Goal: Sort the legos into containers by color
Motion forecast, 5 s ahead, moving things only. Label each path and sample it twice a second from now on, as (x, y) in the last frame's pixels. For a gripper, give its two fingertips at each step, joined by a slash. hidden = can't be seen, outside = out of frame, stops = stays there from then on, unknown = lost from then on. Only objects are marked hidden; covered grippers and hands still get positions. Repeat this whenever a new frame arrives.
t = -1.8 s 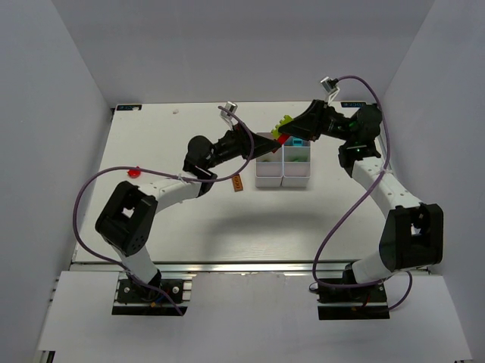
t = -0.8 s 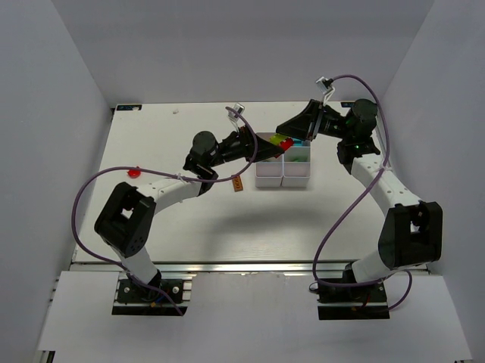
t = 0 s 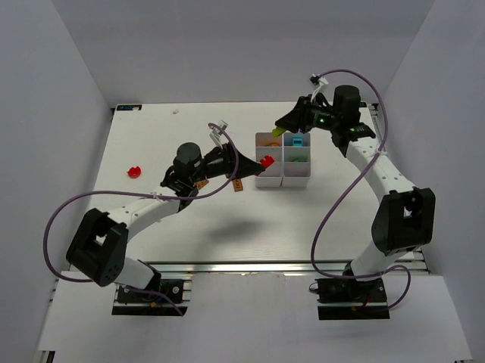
lime green lego brick: (279, 131) (265, 149) (270, 154) (274, 160) stops
long red lego brick: (264, 164) (245, 159) (242, 165) (250, 165) (257, 167) (263, 166) (264, 167) (270, 172) stops
left gripper: (264, 170)/(261, 165) (247, 166)/(243, 161) (244, 171)/(240, 167) (250, 169)/(249, 164) (254, 171)/(259, 165) (257, 169)/(266, 164) (258, 169)/(267, 164) (252, 175)/(275, 167) (235, 162)/(260, 154) (192, 164)/(216, 156) (179, 168)/(202, 163)
right gripper: (282, 130)/(276, 123) (269, 149)/(261, 142) (273, 152)/(266, 146) (280, 152)/(270, 143) (302, 139)/(292, 124) (305, 145)/(294, 129) (307, 147)/(296, 131) (307, 147)/(296, 131) (304, 161)/(287, 146) (290, 174)/(270, 163) (286, 177)/(264, 168)

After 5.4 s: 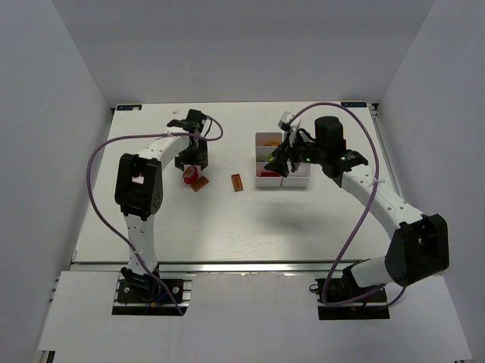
rounded red lego with printed face: (190, 175) (193, 178) (192, 179) (193, 161) (237, 157) hidden hidden hidden hidden hidden hidden
left gripper: (181, 170)/(204, 169) (184, 176)/(202, 175) (186, 178)/(200, 177) (186, 161)/(202, 158) (236, 161)/(248, 154) (266, 166)/(275, 160) (265, 166)/(277, 162) (264, 171)/(279, 170) stops
right gripper: (286, 176)/(264, 167) (287, 175)/(267, 166) (287, 175)/(267, 166) (290, 171)/(270, 160) (303, 158)/(286, 144) (313, 160)/(297, 143) (316, 160)/(301, 143) stops

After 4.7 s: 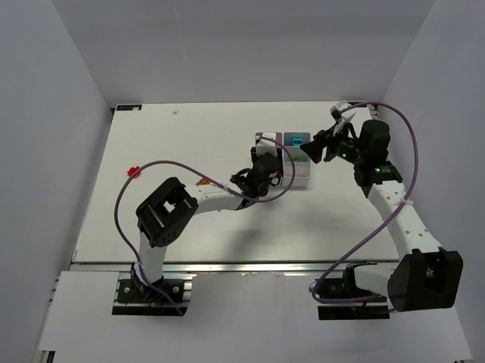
small red lego piece: (134, 172) (134, 172) (134, 172) (134, 172) (134, 172) (134, 172) (135, 170) (134, 170) (133, 172) hidden (125, 176)
left gripper: (261, 171)/(277, 171) (258, 170)/(279, 171) (245, 161)/(268, 159) (189, 166)/(207, 150) (127, 188)/(143, 161) (130, 187)/(139, 166) (130, 180)/(137, 162) (131, 178)/(136, 164) (129, 187)/(139, 164) (122, 189)/(139, 160) (118, 181)/(136, 160)
right gripper: (316, 163)/(300, 146) (316, 163)/(300, 146) (316, 166)/(298, 150) (314, 171)/(294, 157) (312, 171)/(292, 160) (312, 170)/(291, 158) stops

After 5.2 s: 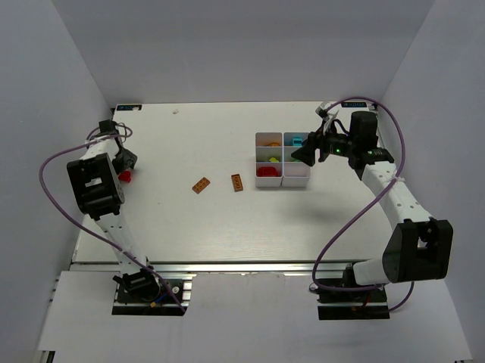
small red lego piece: (125, 176) (129, 181) (182, 163) (243, 167) (263, 167) (267, 166) (267, 170) stops
left gripper: (119, 180)/(136, 161) (123, 185)/(135, 173) (176, 168)/(188, 157) (239, 171)/(251, 161) (257, 172)/(269, 161) (261, 169)/(275, 159) (260, 173)/(277, 161) (253, 178)/(282, 159) (251, 179)/(285, 158) (252, 173)/(286, 152) (232, 166)/(259, 149)

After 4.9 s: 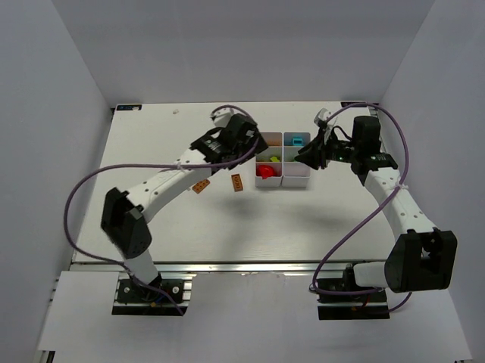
flat brown lego plate: (237, 182) (237, 182) (237, 182) (237, 182) (231, 181) (232, 176) (234, 171) (237, 165) hidden hidden hidden
left gripper: (238, 165)/(267, 147) (190, 172)/(200, 161) (184, 179)/(194, 168) (179, 185)/(188, 175) (180, 185)/(189, 175) (181, 186)/(190, 175) (182, 186)/(191, 175) (183, 187)/(192, 175) (188, 187)/(197, 176) stops
right gripper: (315, 169)/(295, 158) (253, 183)/(238, 179) (246, 183)/(233, 184) (240, 184)/(230, 188) (235, 189)/(227, 181) (237, 185)/(230, 174) (241, 179)/(235, 167) (245, 173)/(240, 160) (279, 174)/(275, 167) (294, 175)/(291, 171) (292, 179)/(289, 160)

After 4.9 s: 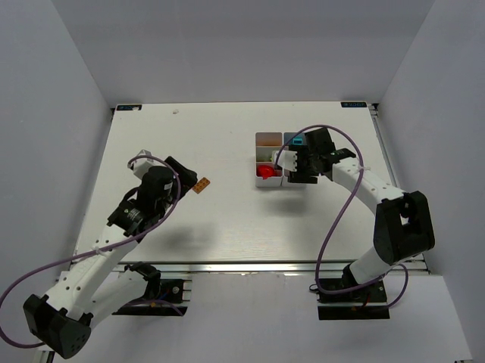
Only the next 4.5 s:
flat brown lego plate: (201, 185) (201, 185) (201, 185) (201, 185) (201, 186) (215, 174) (250, 163) (292, 162) (296, 161) hidden
left gripper: (188, 188)/(197, 178) (193, 187)/(206, 178) (188, 178)/(209, 181) (189, 179)/(210, 187) (194, 183)/(208, 189) (211, 176)/(218, 172) (248, 170)/(251, 160) (290, 170)/(294, 162) (293, 171)/(298, 162) (292, 174)/(300, 165)
right gripper: (289, 181)/(289, 161) (309, 161)/(289, 151) (302, 177)/(283, 168) (301, 180)/(282, 172) (302, 179)/(283, 171) (306, 171)/(288, 162) (321, 158)/(305, 146) (343, 155)/(330, 138) (346, 161)/(332, 143) (347, 163)/(333, 145)

